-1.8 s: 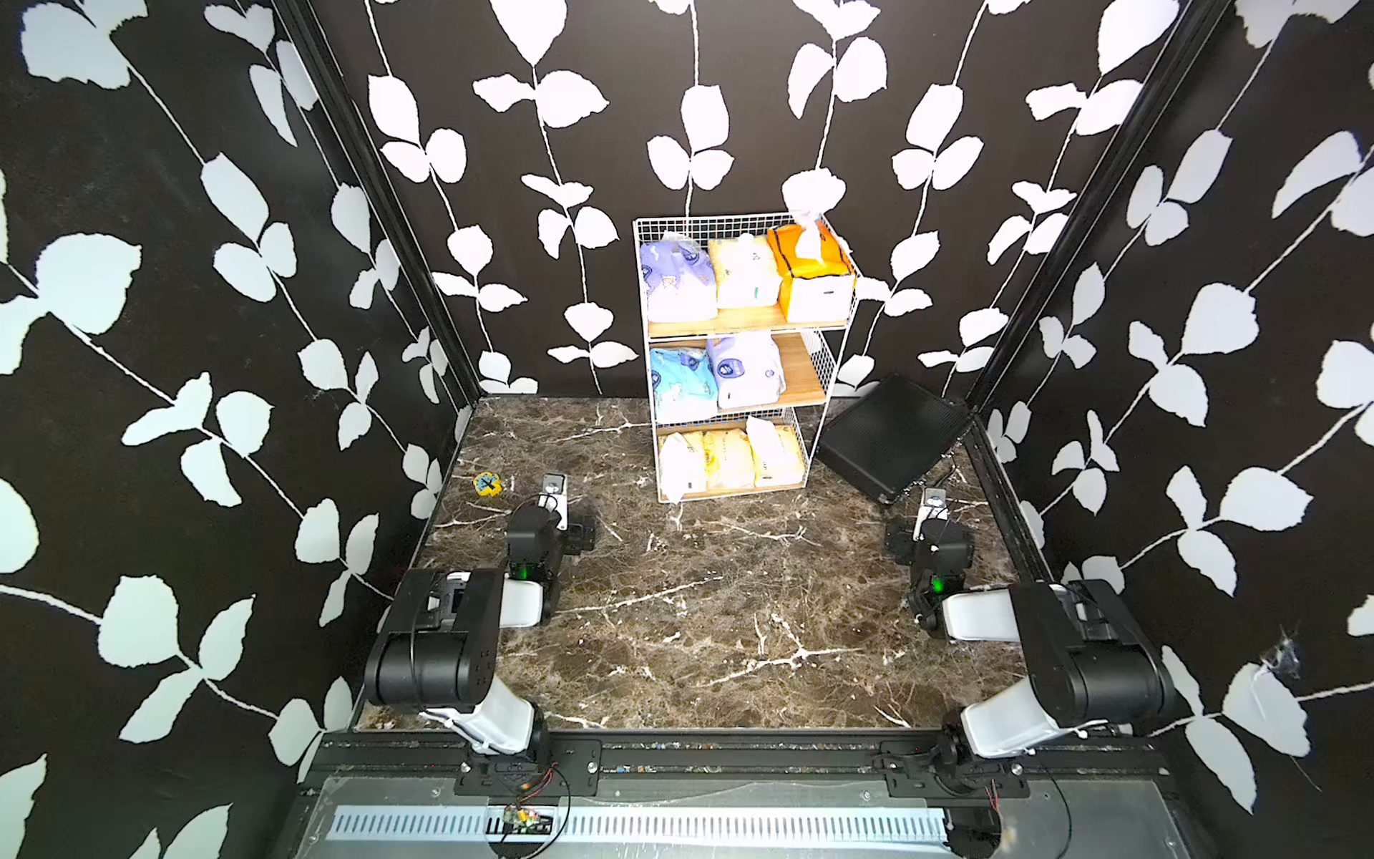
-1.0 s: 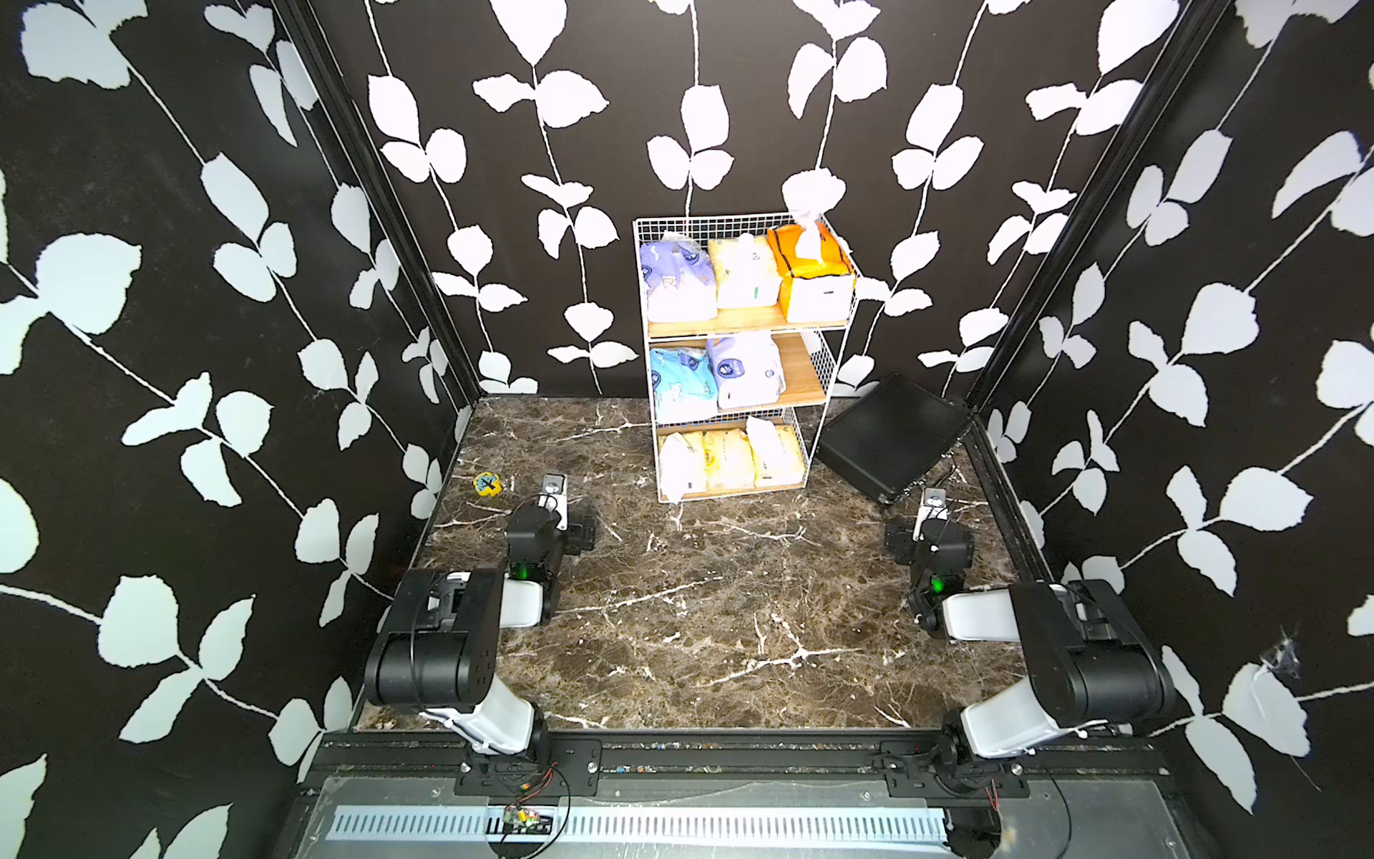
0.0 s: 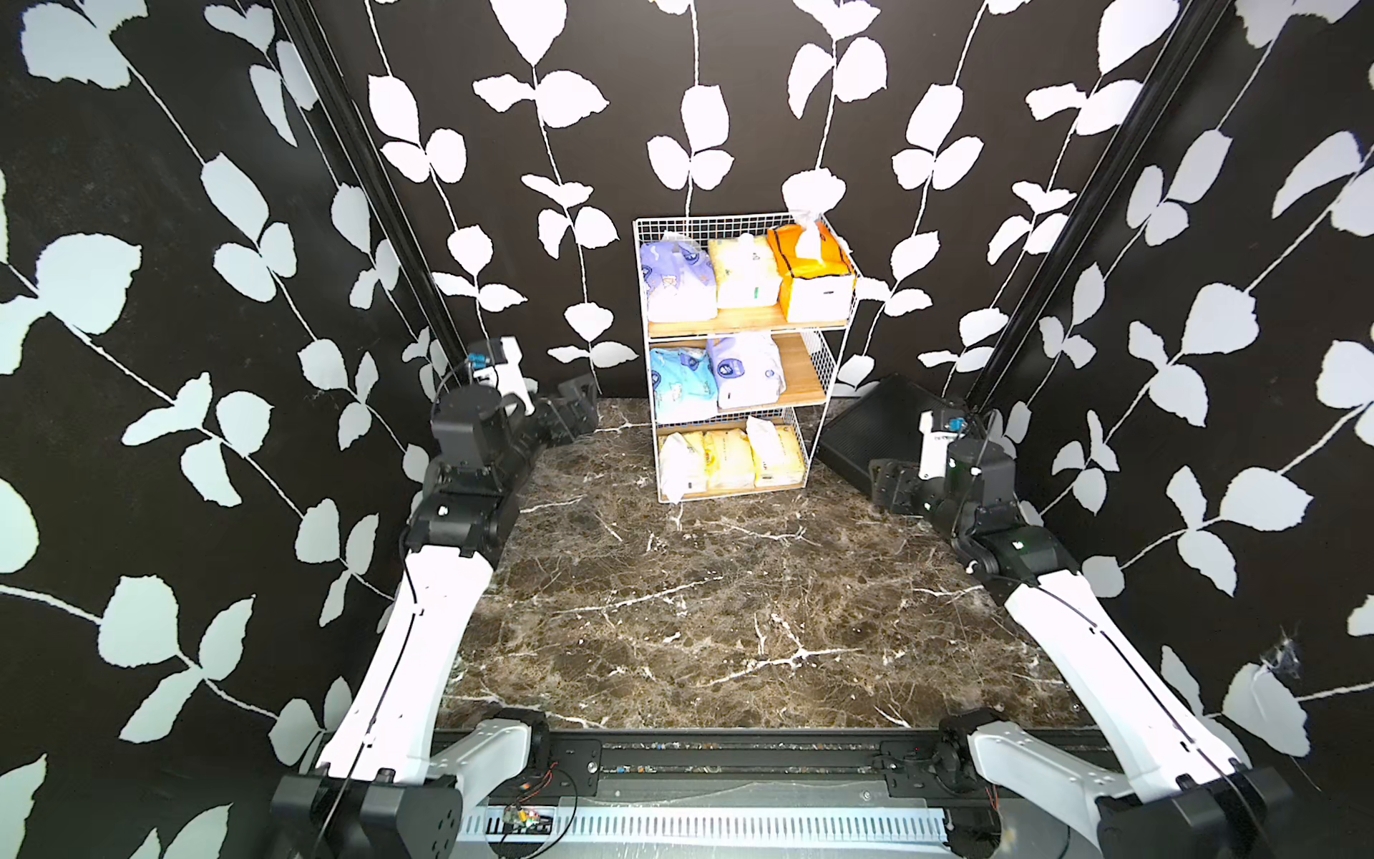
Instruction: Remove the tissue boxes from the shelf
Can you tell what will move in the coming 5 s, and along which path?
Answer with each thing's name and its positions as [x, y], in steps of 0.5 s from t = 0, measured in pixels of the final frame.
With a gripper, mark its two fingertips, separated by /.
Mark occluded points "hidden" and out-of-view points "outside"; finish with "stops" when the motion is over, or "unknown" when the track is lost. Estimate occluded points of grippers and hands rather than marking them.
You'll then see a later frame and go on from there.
robot's left gripper: [539, 395]/[593, 381] [594, 368]/[644, 362] [622, 381]/[672, 384] [629, 392]/[678, 402] [632, 397]/[680, 408] stops
robot's right gripper: [874, 464]/[920, 468] [843, 408]/[883, 413] [819, 341]/[859, 348] [787, 307]/[834, 312] [783, 301]/[832, 301] [800, 300]/[806, 300] [818, 310]/[821, 310] [804, 289]/[863, 293] [772, 286]/[834, 291] [779, 283]/[839, 284] [784, 289]/[809, 288]

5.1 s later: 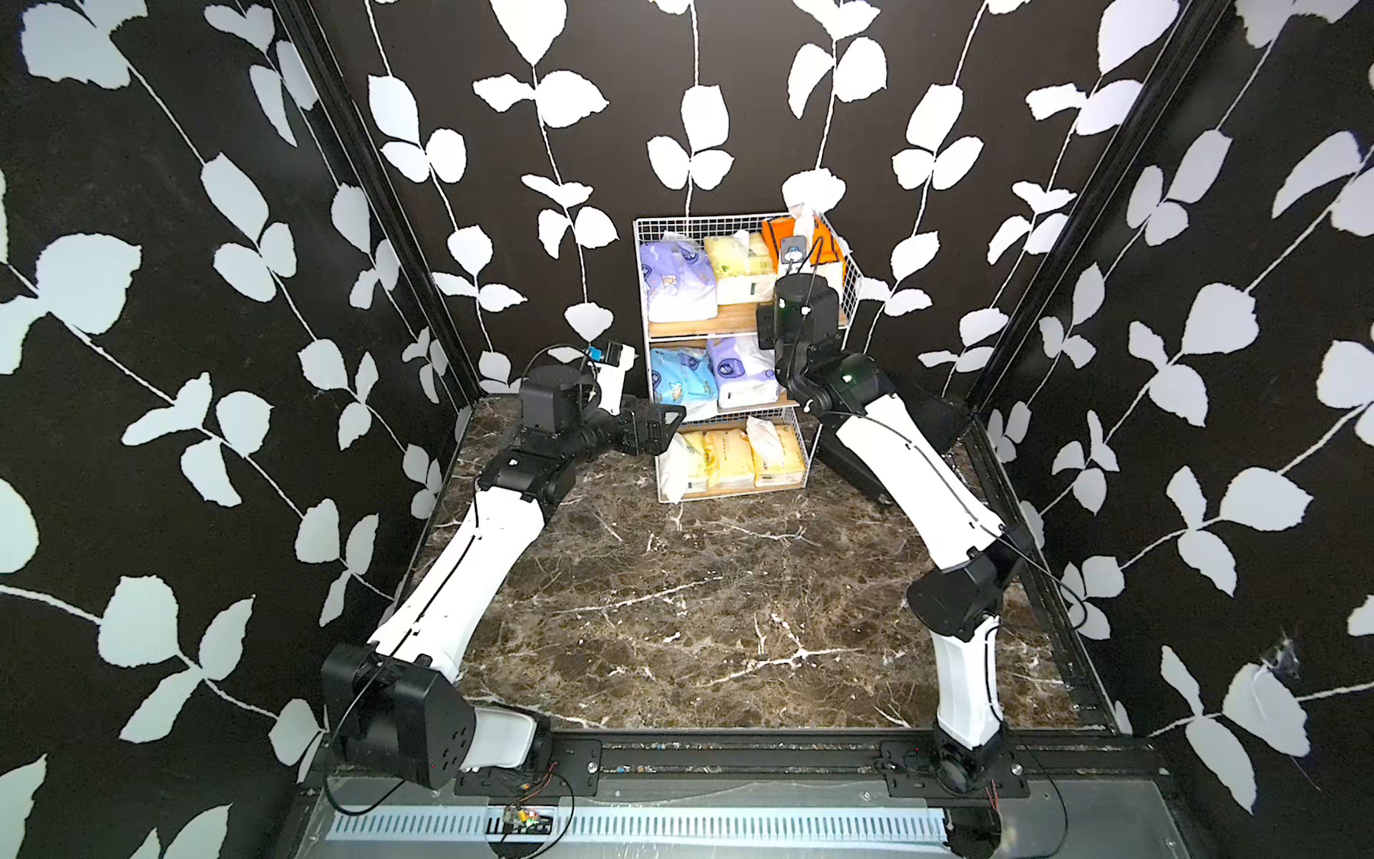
orange tissue box: [805, 262] [809, 273] [811, 281] [822, 292] [830, 298] [835, 308] [824, 336] [771, 416] [702, 529] [661, 593] [663, 621]
robot's left gripper: [639, 400]/[685, 411] [639, 400]/[685, 412] [639, 400]/[685, 412] [638, 400]/[684, 411] [643, 390]/[686, 388] [706, 375]/[743, 369] [713, 366]/[751, 358] [639, 384]/[686, 384] [578, 482]/[630, 480] [568, 539]/[616, 531] [567, 569]/[614, 557]
robot's right gripper: [791, 291]/[801, 291] [804, 299]/[806, 299] [826, 313]/[828, 313] [848, 318]/[850, 318] [855, 327]/[857, 327] [866, 330]/[868, 330] [858, 357]/[860, 356] [836, 409]/[838, 408] [737, 540]/[738, 539] [702, 592]/[703, 591] [711, 626]/[733, 602]

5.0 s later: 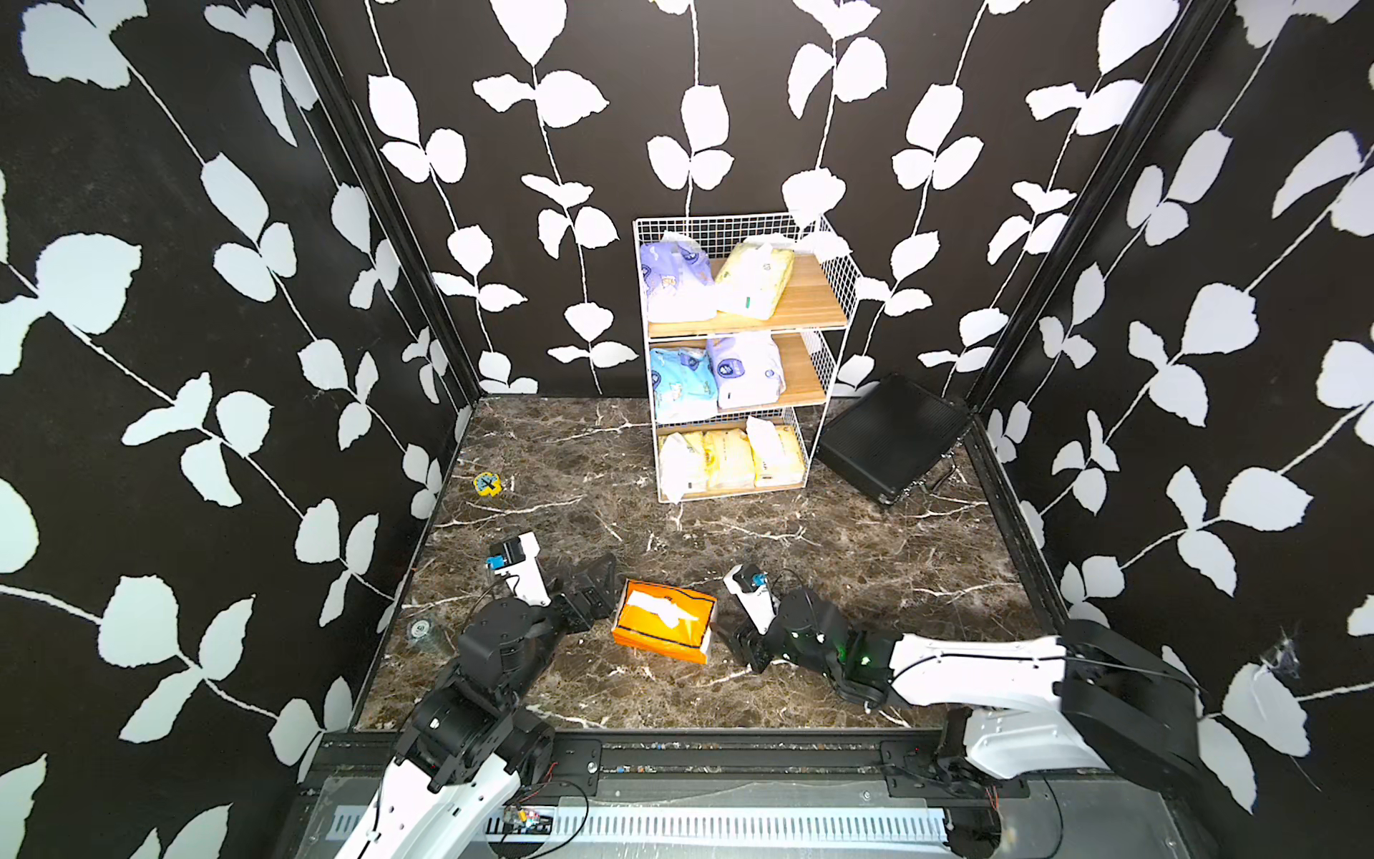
orange tissue box: [663, 621] [663, 621] [646, 608] stops
pale yellow tissue pack: [754, 277] [754, 277] [754, 277] [754, 277] [754, 277] [754, 277] [754, 277] [755, 277] [757, 280] [769, 288] [771, 299]
robot's left gripper: [567, 569]/[613, 557] [574, 596]/[620, 579] [576, 592]/[623, 576] [564, 518]/[624, 511] [604, 461]/[664, 462] [634, 471]/[688, 473] [633, 485]/[686, 486] [634, 498]/[686, 496] [629, 499]/[680, 496] [627, 503]/[679, 499] [634, 493]/[685, 488]
robot's right gripper: [711, 626]/[733, 602] [713, 652]/[739, 630] [692, 618]/[721, 601] [710, 575]/[758, 549] [778, 410]/[833, 399] [756, 299]/[804, 297] [753, 294]/[801, 294] [766, 295]/[786, 295] [775, 298]/[777, 298] [779, 301]/[781, 301] [786, 322]/[787, 322]

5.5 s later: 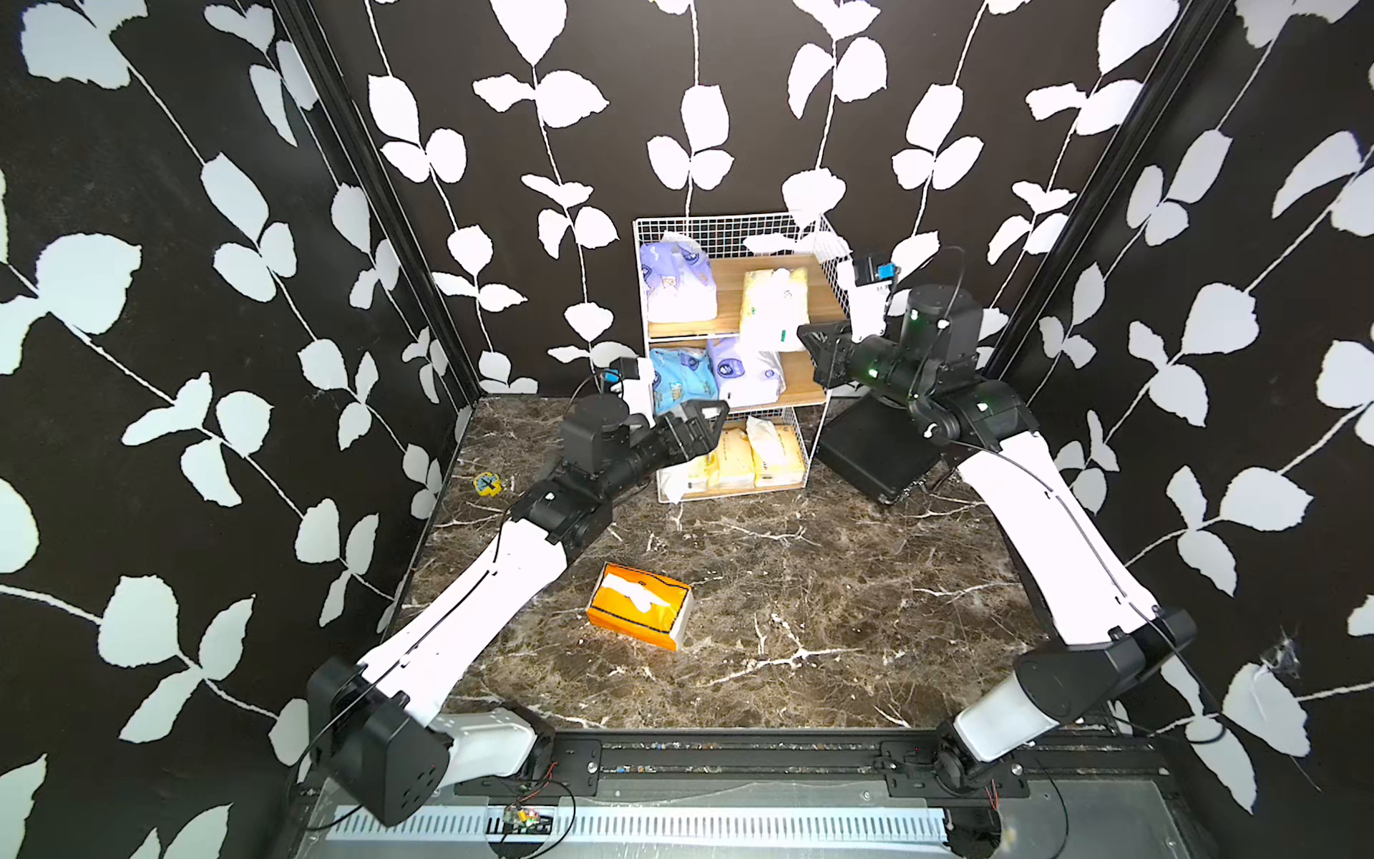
pale yellow tissue pack: [773, 309] [773, 315] [773, 321] [773, 326] [786, 333] [757, 378] [748, 491] [771, 573] [784, 586] [777, 593] [774, 594]
robot's left gripper: [685, 420]/[727, 407] [718, 375]/[754, 358] [733, 357]/[769, 338] [744, 350]/[773, 331] [769, 339]/[778, 334] [743, 373]/[753, 369] [726, 495]/[736, 494] [755, 568]/[766, 568] [757, 579]/[793, 582] [707, 541]/[763, 546] [592, 552]/[651, 545]
robot's right gripper: [799, 330]/[800, 330] [797, 337]/[798, 337] [795, 345]/[796, 344] [797, 353]/[798, 353] [797, 364]/[798, 364] [813, 387]/[844, 369] [834, 439]/[872, 425] [829, 487]/[867, 475] [832, 505]/[872, 492] [823, 502]/[858, 493] [733, 581]/[765, 567]

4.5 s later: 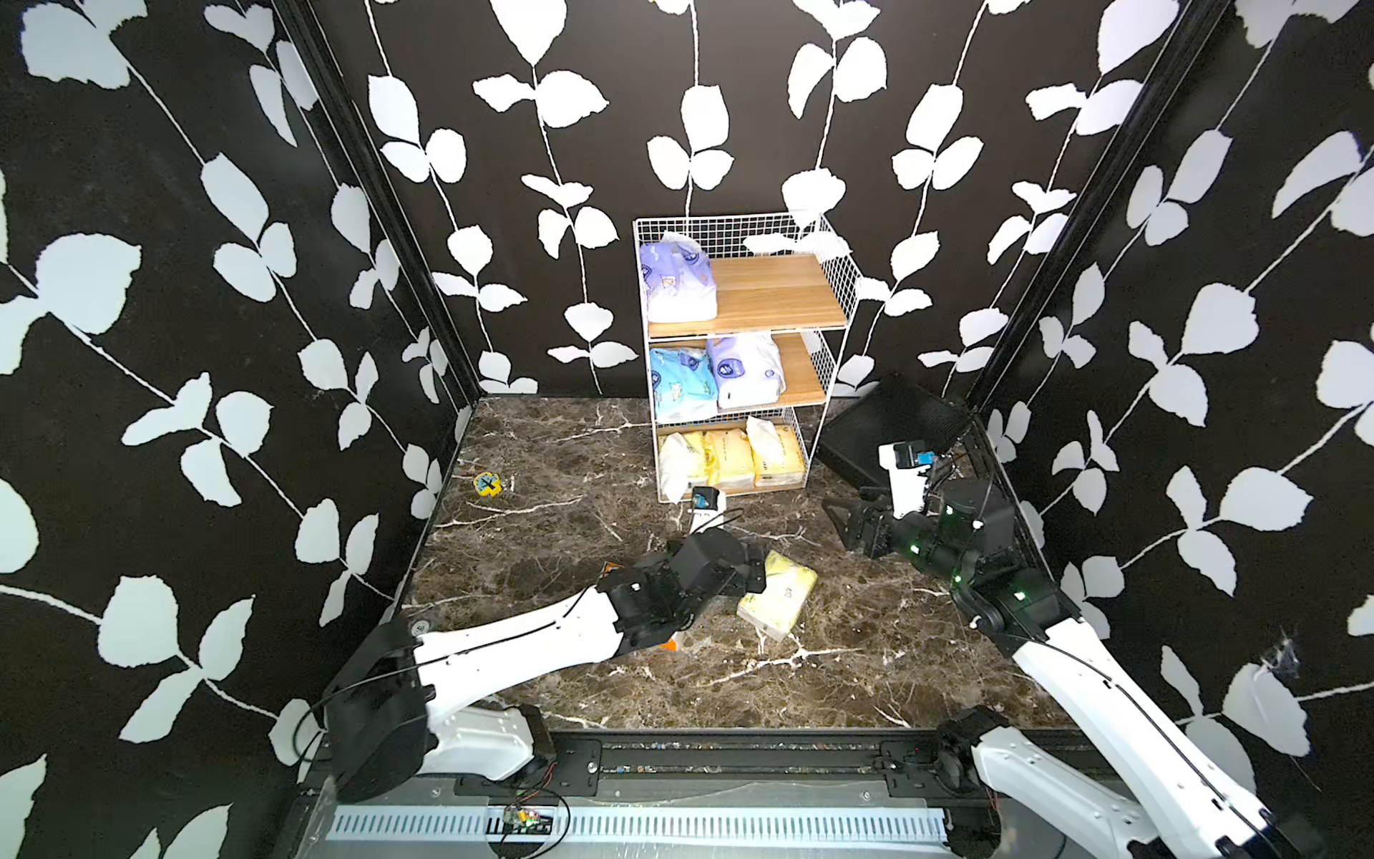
robot's left gripper: [706, 541]/[763, 546] [592, 552]/[650, 545] [589, 565]/[649, 559] [571, 549]/[626, 533] [583, 554]/[628, 532] [596, 549]/[641, 529] [592, 529]/[642, 515] [556, 512]/[615, 510] [578, 477]/[637, 481] [584, 482]/[641, 488] [595, 498]/[648, 501]
robot's right gripper: [823, 502]/[858, 493] [733, 581]/[765, 567] [767, 587]/[805, 573] [734, 570]/[766, 556] [712, 612]/[746, 596] [745, 597]/[782, 580] [700, 525]/[736, 508] [717, 417]/[757, 405] [703, 334]/[742, 325] [688, 313]/[726, 303] [691, 304]/[708, 299]

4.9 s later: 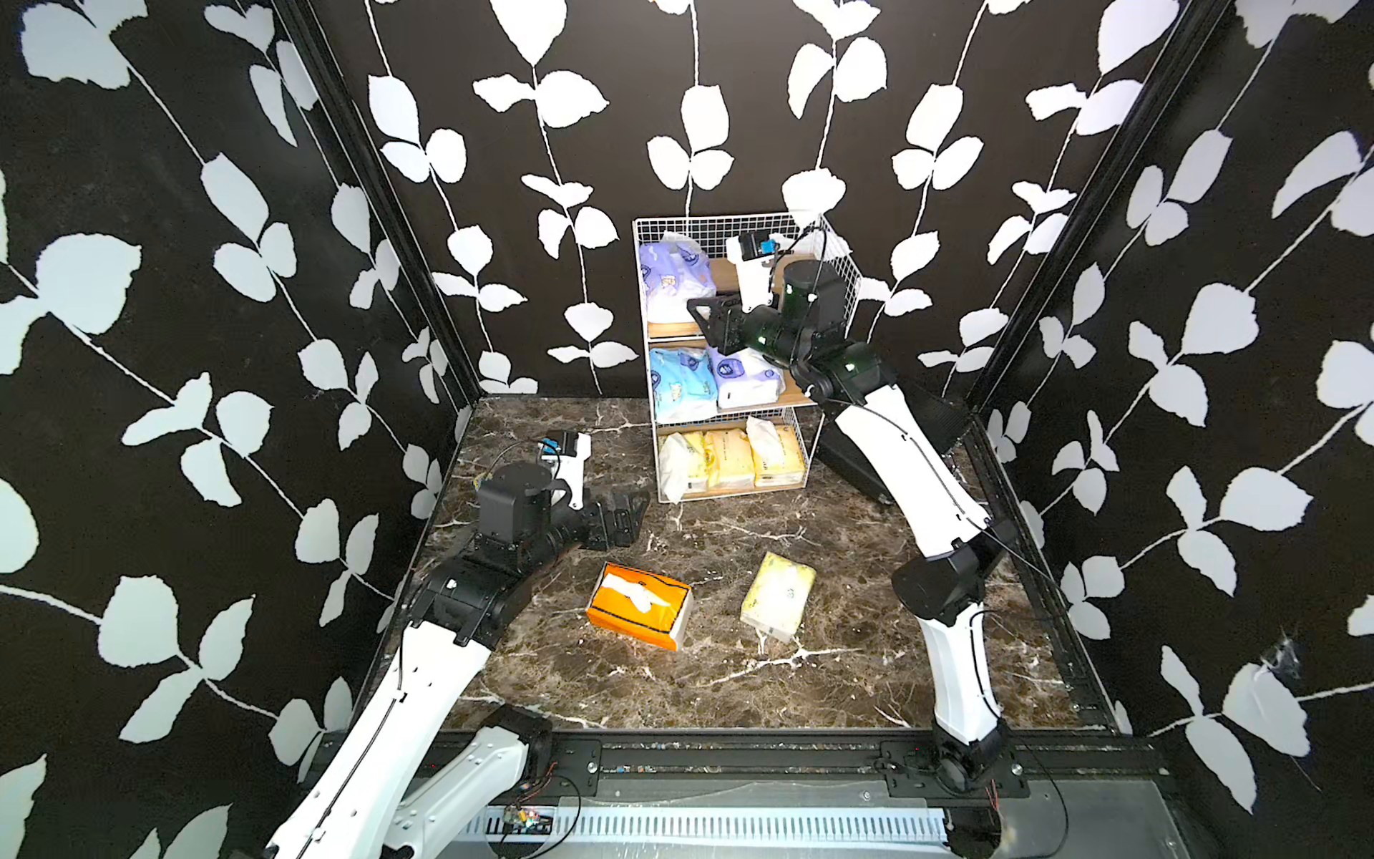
purple tissue pack: [678, 279] [683, 286] [700, 299] [707, 303] [714, 307] [724, 313] [717, 344] [717, 390] [728, 437] [738, 469] [741, 491]
robot's left gripper: [593, 492]/[647, 496] [597, 513]/[647, 512] [617, 464]/[661, 451] [670, 377]/[708, 356] [687, 338]/[721, 315] [707, 332]/[719, 324] [703, 359]/[707, 357] [699, 411]/[703, 409] [717, 454]/[722, 453] [726, 486]/[730, 486] [729, 504]/[733, 503]
robot's right gripper: [688, 304]/[710, 298] [707, 309]/[709, 309] [732, 325]/[734, 324] [747, 330]/[748, 329] [746, 339]/[748, 338] [748, 348]/[749, 348] [739, 383]/[740, 382] [733, 435]/[734, 434] [746, 482]/[747, 481] [750, 514]/[751, 513] [755, 531]/[756, 530]

